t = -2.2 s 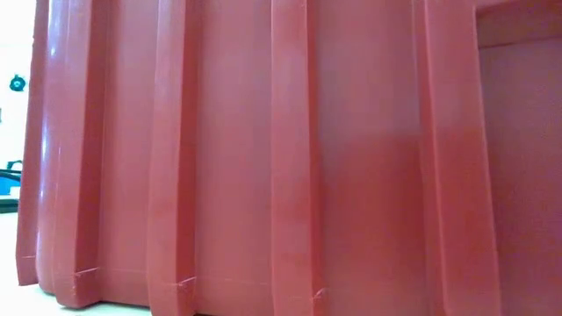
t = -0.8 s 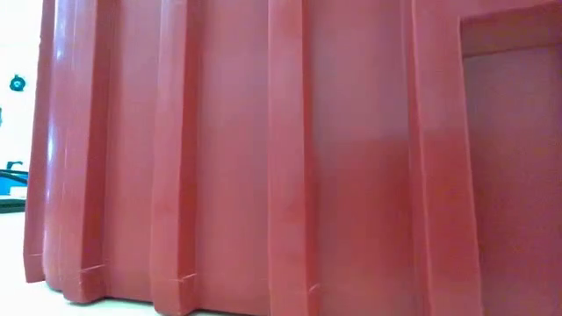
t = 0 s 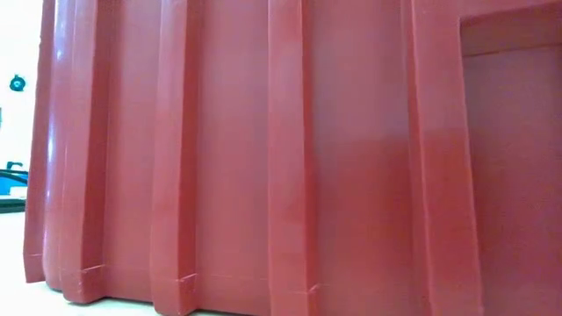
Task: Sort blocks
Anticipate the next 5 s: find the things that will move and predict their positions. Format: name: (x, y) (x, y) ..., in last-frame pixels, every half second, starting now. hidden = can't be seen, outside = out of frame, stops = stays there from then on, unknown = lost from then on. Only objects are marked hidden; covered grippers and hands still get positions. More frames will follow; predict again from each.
red plastic crate: (300, 156) (302, 156) (307, 152) (312, 148) stops

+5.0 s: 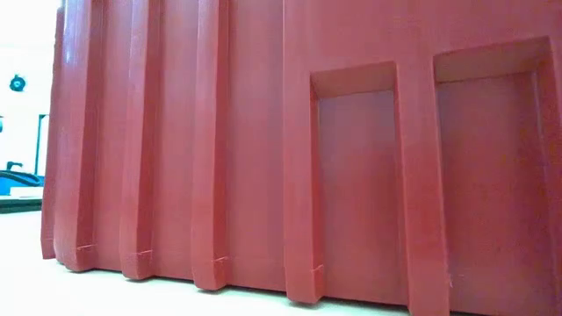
red plastic crate: (313, 146) (315, 146) (316, 146) (317, 146) (317, 146) (310, 148) (289, 153) (281, 156) stops

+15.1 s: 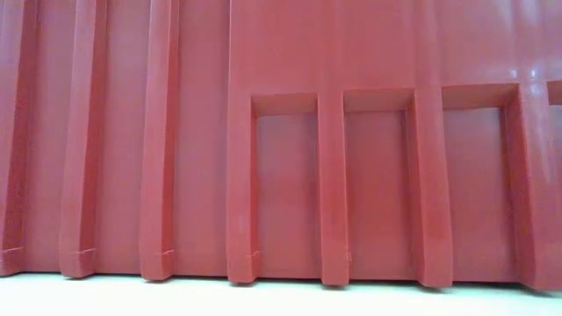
red plastic crate: (283, 140) (283, 140) (283, 140) (283, 140) (283, 140) (283, 140) (283, 140) (283, 140) (286, 138) (294, 135) (302, 132)

